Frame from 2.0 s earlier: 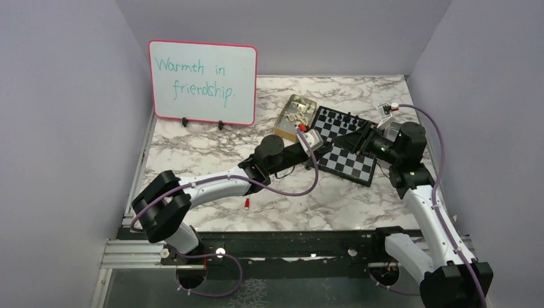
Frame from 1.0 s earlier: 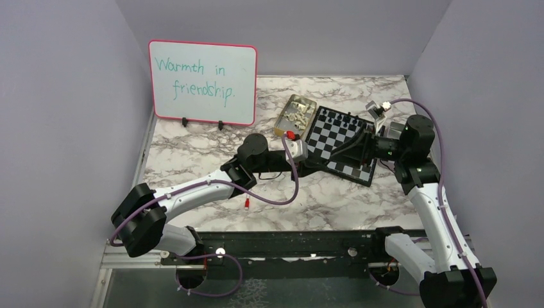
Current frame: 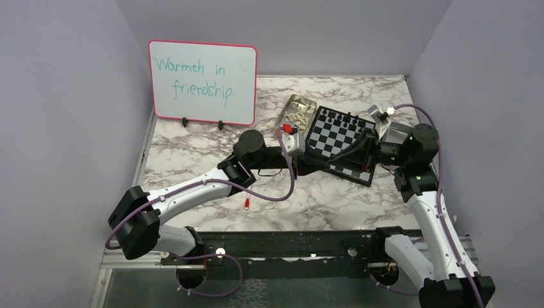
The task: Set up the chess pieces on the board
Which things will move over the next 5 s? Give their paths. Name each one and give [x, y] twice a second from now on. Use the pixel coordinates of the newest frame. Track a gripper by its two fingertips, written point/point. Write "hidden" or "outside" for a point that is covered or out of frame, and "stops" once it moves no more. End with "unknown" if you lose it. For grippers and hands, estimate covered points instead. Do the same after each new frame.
black chess piece: [327, 161] [327, 157] [330, 145] [350, 135] hidden hidden hidden [364, 123] stops
robot's left gripper: [330, 160]/[330, 163] [326, 152]/[329, 165] [307, 138]/[320, 165] [274, 138]/[295, 152] [258, 147]/[279, 159] stops
robot's right gripper: [332, 161]/[332, 160] [332, 157]/[332, 157] [336, 145]/[336, 145] [351, 129]/[351, 129] [371, 128]/[371, 128] [371, 122]/[371, 122] stops

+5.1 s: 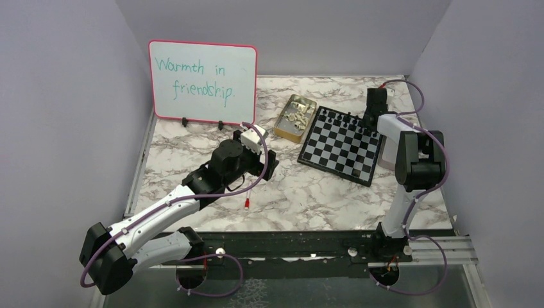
robot's right gripper: [370, 124]/[372, 125] [372, 121]/[375, 122] [398, 116]/[404, 119] [401, 136]/[407, 139] [404, 135]/[410, 137] [404, 135]/[411, 136] [404, 136]/[411, 137] [405, 135]/[413, 137] [405, 135]/[406, 136] [404, 134]/[409, 135] [407, 132]/[415, 134]

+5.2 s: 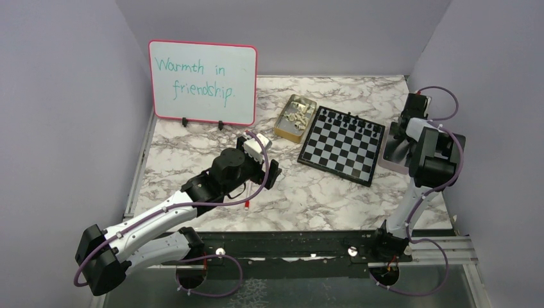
black chess piece: [400, 134] [400, 134] [401, 134] [392, 129] [362, 122] [319, 139] [300, 156] [298, 158] [298, 158] [298, 157] [301, 144]
robot's left gripper: [260, 153]/[281, 169] [260, 153]/[281, 169] [260, 153]/[281, 169] [259, 152]/[280, 169] [263, 135]/[283, 156] [290, 145]/[293, 171] [299, 150]/[297, 172] [301, 155]/[298, 169] [301, 156]/[300, 162] [300, 156]/[300, 160] [298, 146]/[299, 150]
robot's right gripper: [408, 134]/[415, 136] [406, 135]/[412, 136] [405, 135]/[406, 135] [406, 129]/[407, 129] [359, 122]/[360, 122] [317, 139]/[317, 139] [300, 157]/[301, 156] [298, 158]/[298, 158] [298, 159]/[298, 159] [299, 158]/[299, 158] [304, 140]/[306, 138]

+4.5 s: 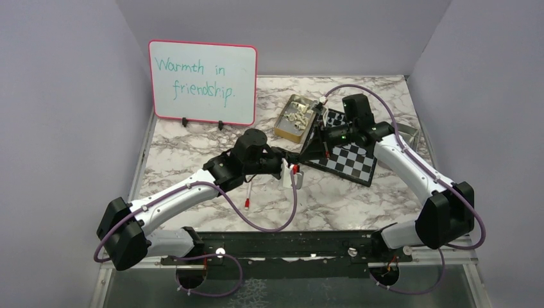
black chess piece: [298, 157] [301, 144] [300, 143] [298, 143] [301, 139] [309, 123] [321, 111] [330, 110] stops
robot's left gripper: [300, 156]/[300, 160] [298, 146]/[299, 150] [298, 144]/[300, 147] [298, 143]/[300, 147] [294, 139]/[301, 150] [281, 138]/[298, 160] [259, 144]/[279, 158] [253, 151]/[272, 166] stops
robot's right gripper: [299, 158]/[299, 158] [304, 140]/[306, 138] [300, 140]/[302, 139] [299, 141]/[300, 141] [301, 139]/[301, 139] [315, 117]/[315, 117] [321, 108]/[321, 108] [336, 106]/[336, 106] stops

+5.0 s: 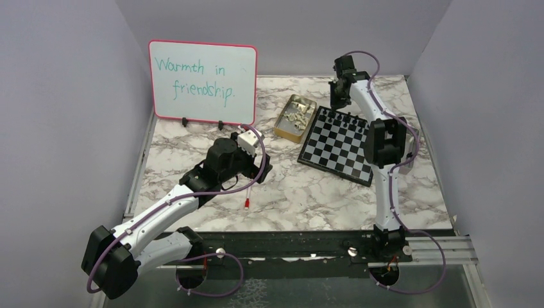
robot's left gripper: [253, 151]/[272, 166] [253, 151]/[273, 165] [252, 150]/[272, 165] [251, 149]/[271, 164] [256, 154]/[276, 171] [257, 157]/[276, 176] stops
robot's right gripper: [334, 109]/[334, 109] [332, 110]/[335, 110] [331, 106]/[336, 106] [366, 104]/[373, 105] [402, 130]/[411, 132] [400, 136]/[408, 140] [405, 147]/[413, 149] [404, 149]/[411, 152] [406, 150]/[412, 153] stops

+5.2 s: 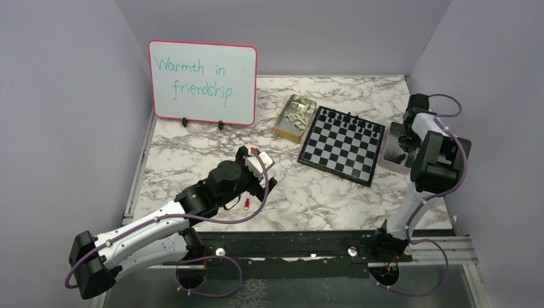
black chess piece: [408, 151] [399, 129] [369, 125] stops
robot's right gripper: [408, 151]/[409, 151] [400, 130]/[400, 130] [369, 126]/[369, 126] [367, 129]/[368, 129] [368, 131]/[368, 131] [367, 132]/[368, 132] [367, 132]/[368, 132] [368, 132]/[369, 133] [367, 133]/[369, 133] [367, 134]/[371, 134] [364, 123]/[371, 125]

